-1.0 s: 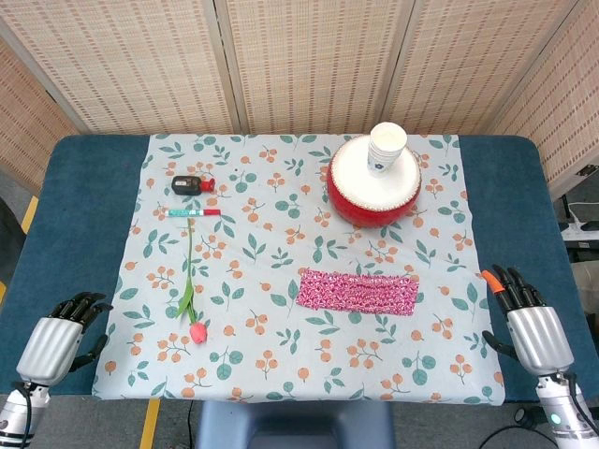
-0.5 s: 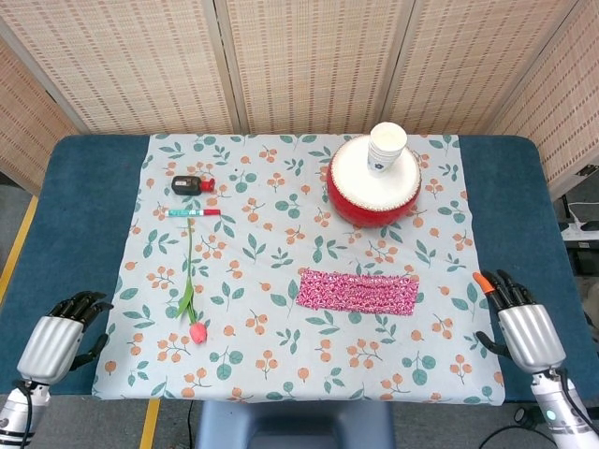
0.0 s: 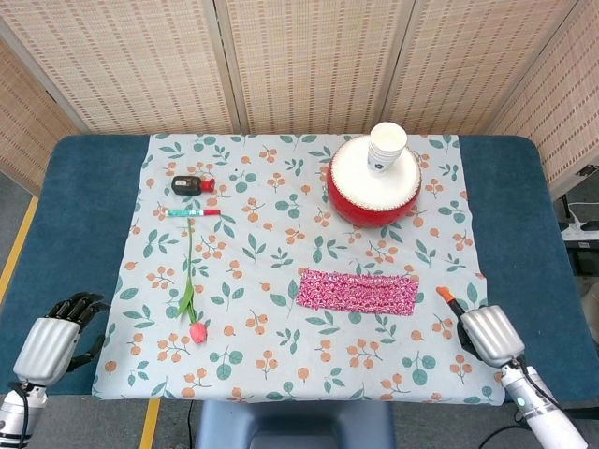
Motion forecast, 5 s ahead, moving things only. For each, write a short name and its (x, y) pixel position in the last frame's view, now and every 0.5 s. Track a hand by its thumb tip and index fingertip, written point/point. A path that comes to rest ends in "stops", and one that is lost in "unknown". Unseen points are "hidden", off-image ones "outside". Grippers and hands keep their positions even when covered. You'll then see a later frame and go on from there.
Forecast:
pink patterned playing card: (405, 297) (405, 297) (406, 295) (417, 293) (445, 303) (446, 304) (446, 304) hidden (446, 304) (446, 304) hidden
pink patterned playing card: (402, 297) (402, 297) (402, 297) (402, 297) (402, 297) (402, 297) (403, 295) (407, 292) (404, 287) (403, 287) (408, 284)
right robot hand: (462, 340)/(439, 289) (435, 334)/(413, 292) (430, 333)/(409, 296) (440, 333)/(419, 297) (466, 344)/(451, 312) (439, 335)/(422, 299) (430, 327)/(414, 298) (431, 318)/(416, 296) (431, 326)/(412, 299) (422, 319)/(404, 291) (425, 315)/(411, 287)

